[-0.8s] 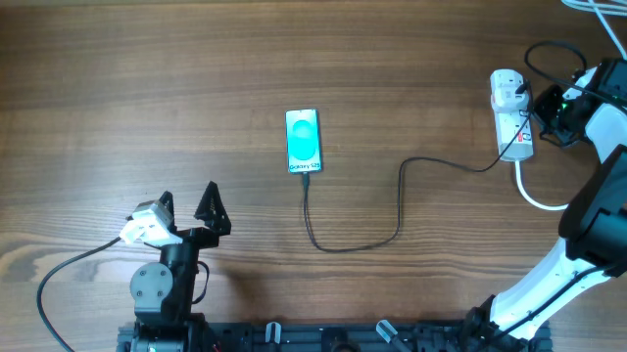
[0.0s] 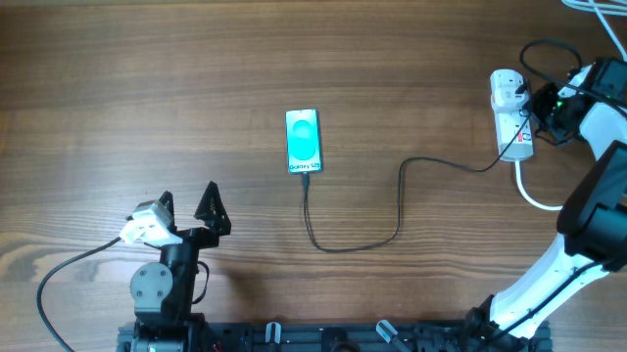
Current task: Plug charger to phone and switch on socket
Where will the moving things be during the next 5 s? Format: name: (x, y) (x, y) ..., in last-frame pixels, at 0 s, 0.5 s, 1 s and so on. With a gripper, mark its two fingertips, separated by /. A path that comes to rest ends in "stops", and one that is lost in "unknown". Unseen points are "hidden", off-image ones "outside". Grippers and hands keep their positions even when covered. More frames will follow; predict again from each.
robot's right gripper: (527, 107)/(527, 107) (525, 108)/(525, 108) (520, 112)/(520, 112) (509, 131)/(509, 132) (569, 121)/(569, 121) (507, 215)/(526, 213) (473, 231)/(540, 224) (476, 231)/(543, 227) (443, 220)/(504, 179) (414, 228)/(464, 189) (419, 199)/(467, 178)

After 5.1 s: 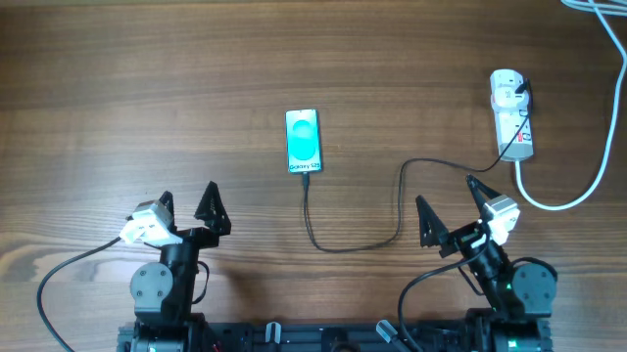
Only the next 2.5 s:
robot's right gripper: (420, 196)/(466, 177) (437, 184)/(483, 177) stops

